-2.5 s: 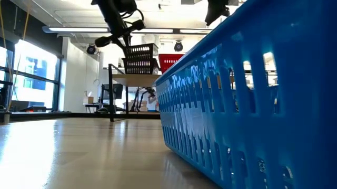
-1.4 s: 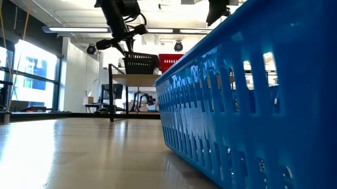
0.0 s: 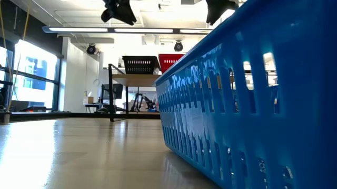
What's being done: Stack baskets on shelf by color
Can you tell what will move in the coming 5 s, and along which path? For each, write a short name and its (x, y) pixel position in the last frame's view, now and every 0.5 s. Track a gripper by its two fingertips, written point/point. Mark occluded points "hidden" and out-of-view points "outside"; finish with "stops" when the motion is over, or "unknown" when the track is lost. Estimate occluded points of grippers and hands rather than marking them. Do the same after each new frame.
robot's right gripper: (207, 29)/(210, 30) (203, 17)/(206, 20) (216, 20)/(220, 22) (257, 37)/(262, 38) (274, 60)/(282, 60) (272, 86)/(282, 86) (274, 99)/(284, 100) (281, 114)/(292, 115) (283, 116)/(289, 117) (286, 121)/(286, 121) (280, 94)/(280, 94)

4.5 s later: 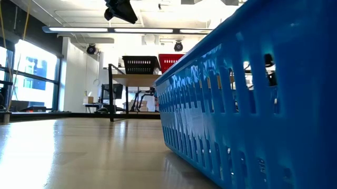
blue plastic basket: hidden (264, 90) (260, 69) hidden (220, 27) (209, 35) (207, 44) hidden hidden hidden hidden
robot's right gripper: (286, 121)/(286, 121) (280, 94)/(280, 94) (268, 61)/(268, 61) (248, 41)/(248, 41) (226, 34)/(226, 34) (221, 46)/(221, 46) (222, 56)/(222, 56) (225, 60)/(225, 60) (224, 64)/(224, 64) (223, 64)/(224, 64) (222, 56)/(228, 57)

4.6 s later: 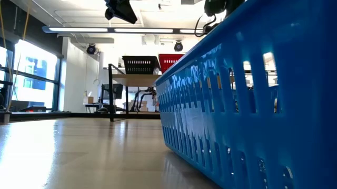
robot's left gripper: (135, 23)/(136, 21) (135, 23)/(136, 21) (128, 32)/(130, 30) (123, 30)/(125, 27) (118, 14)/(121, 8) (111, 0)/outside outside outside outside outside outside
robot's right gripper: (223, 64)/(225, 64) (223, 53)/(229, 55) (225, 46)/(230, 47) (236, 40)/(240, 41) (253, 35)/(256, 37) (262, 33)/(265, 38) (256, 27)/(259, 33) (272, 35)/(276, 40) (312, 58)/(313, 60) outside outside

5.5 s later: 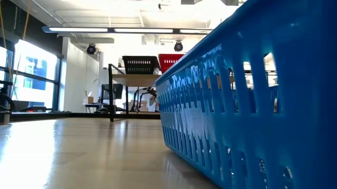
black plastic basket: hidden hidden (258, 50) (216, 18) (196, 15) (186, 37) (181, 54) (174, 44) (173, 42) (171, 43) (166, 42)
robot's left gripper: outside (115, 11)/(120, 5) (139, 6)/outside (148, 8)/(153, 1) (149, 11)/(154, 5) (138, 23)/(143, 18) (139, 31)/(144, 26) (139, 34)/(144, 30) (139, 39)/(145, 34) (140, 46)/(146, 42) (139, 50)/(145, 46)
robot's right gripper: outside (331, 87)/(331, 87) (274, 26)/(274, 26) (230, 6)/(230, 6) (214, 13)/(214, 13) (211, 42)/(211, 42) (205, 65)/(205, 65) (194, 50)/(194, 50) (189, 46)/(189, 46) (191, 47)/(191, 47) (182, 43)/(182, 43)

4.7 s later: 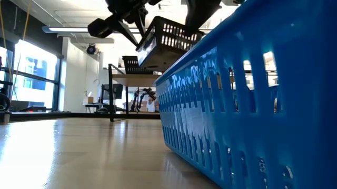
black plastic basket: (168, 44) (164, 40) (161, 40) (158, 39) (155, 39) (152, 24) (142, 26) (137, 33) (140, 36) (141, 39) (140, 45)
robot's left gripper: (140, 48)/(146, 44) (139, 51)/(145, 48) (143, 51)/(144, 51) (142, 52)/(142, 52) (143, 45)/(143, 45) (147, 24)/(147, 24) (134, 31)/(134, 31) (130, 38)/(130, 38) (132, 42)/(132, 42) (133, 46)/(133, 46) (134, 53)/(134, 53)
robot's right gripper: (186, 46)/(186, 46) (178, 40)/(178, 40) (179, 42)/(179, 42) (185, 48)/(182, 45) (198, 12)/(198, 14) (200, 8)/(201, 10) (198, 22)/(200, 23) (199, 33)/(203, 33) (200, 37)/(205, 38) stops

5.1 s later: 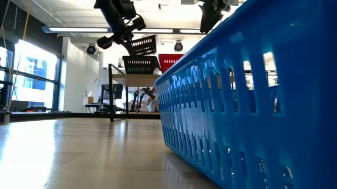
black plastic basket: (140, 46) (137, 49) (137, 57) (138, 61) stops
robot's left gripper: (133, 54)/(133, 54) (129, 56)/(129, 56) (130, 60)/(130, 60) (131, 60)/(133, 59) (134, 50)/(137, 48) (133, 43)/(135, 41) (132, 30)/(134, 27) (134, 42)/(134, 39) (138, 51)/(139, 49) (140, 53)/(141, 52) (146, 52)/(147, 51)

